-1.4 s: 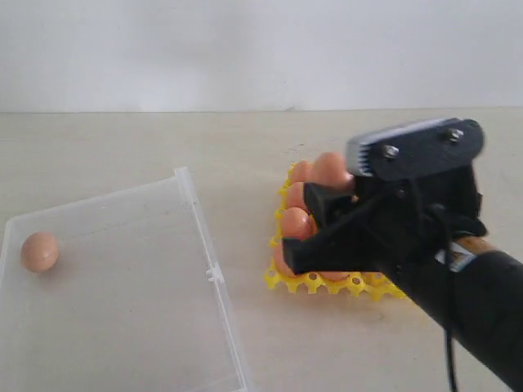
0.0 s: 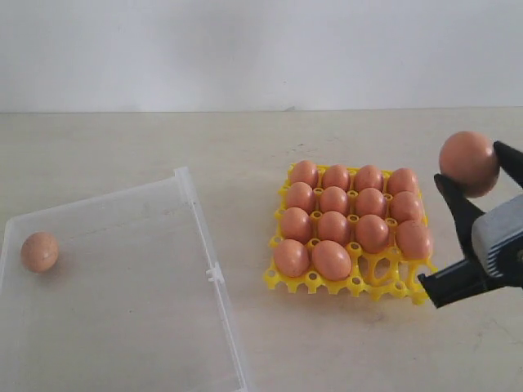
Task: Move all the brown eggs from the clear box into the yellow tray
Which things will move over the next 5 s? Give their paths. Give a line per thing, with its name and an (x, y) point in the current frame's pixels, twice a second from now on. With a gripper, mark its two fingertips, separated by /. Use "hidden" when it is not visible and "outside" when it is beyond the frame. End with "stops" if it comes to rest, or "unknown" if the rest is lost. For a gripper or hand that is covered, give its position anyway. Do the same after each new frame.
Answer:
brown egg: (469, 164) (440, 155) (411, 145) (382, 136) (361, 247) (372, 236) (372, 236) (371, 248) (377, 262) stops
robot's right gripper: (444, 174)/(495, 146) (416, 59)/(457, 68) (370, 120)/(409, 117) (363, 154)/(393, 136) (354, 263)/(370, 247) (363, 254)/(380, 233) (363, 253)/(380, 232) (362, 263)/(380, 245) (362, 258)/(384, 239) (338, 186)/(359, 173) (146, 131)/(184, 101)

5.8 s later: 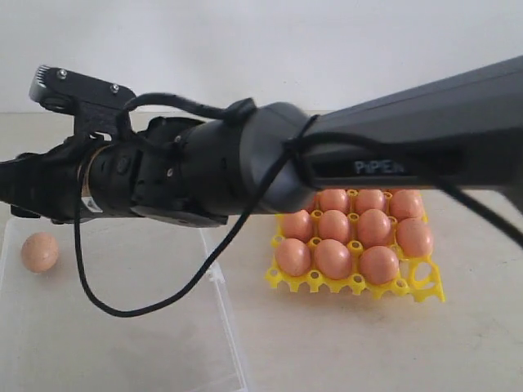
brown egg: (39, 252) (39, 252) (39, 252) (39, 252) (39, 252) (39, 252) (39, 252) (38, 253) (38, 250) (53, 227) (13, 157)
robot's right gripper: (9, 192)/(45, 194) outside (42, 226)/(43, 223) (267, 170)/(267, 170) (20, 205)/(69, 199) (21, 232)/(67, 233) (19, 238)/(63, 242) (25, 246)/(57, 248) (23, 241)/(55, 243) (36, 221)/(71, 219) outside/(26, 139)

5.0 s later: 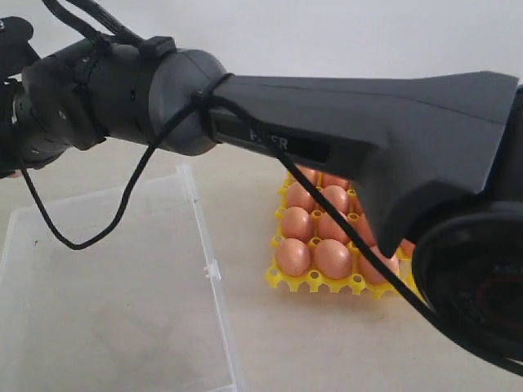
brown egg: (13, 157) (198, 128) (333, 137) (391, 205) (437, 259) (429, 261) (422, 261) (419, 260) (418, 263) stops
robot's right gripper: outside/(26, 139) (18, 176)/(57, 156) (395, 161)/(433, 152) (443, 260)/(479, 251) (405, 272)/(437, 255) (404, 250)/(437, 237) (410, 272)/(443, 260) (400, 266)/(433, 255) (392, 273)/(440, 258) (417, 210)/(444, 206) (430, 273)/(430, 272)

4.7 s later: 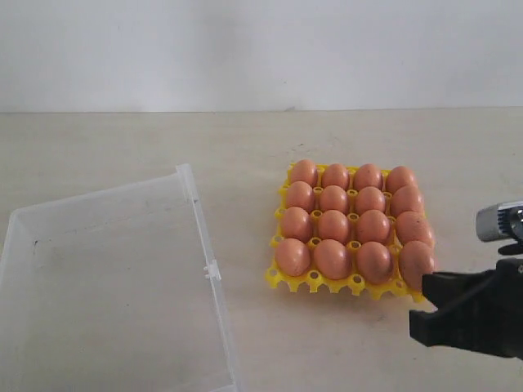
robot's right gripper: (429, 284)/(430, 284) (425, 285)/(426, 285) (421, 288)/(421, 288) (420, 282)/(421, 282) (431, 273)/(431, 273) (420, 275)/(420, 275) (421, 266)/(421, 266) outside outside outside outside

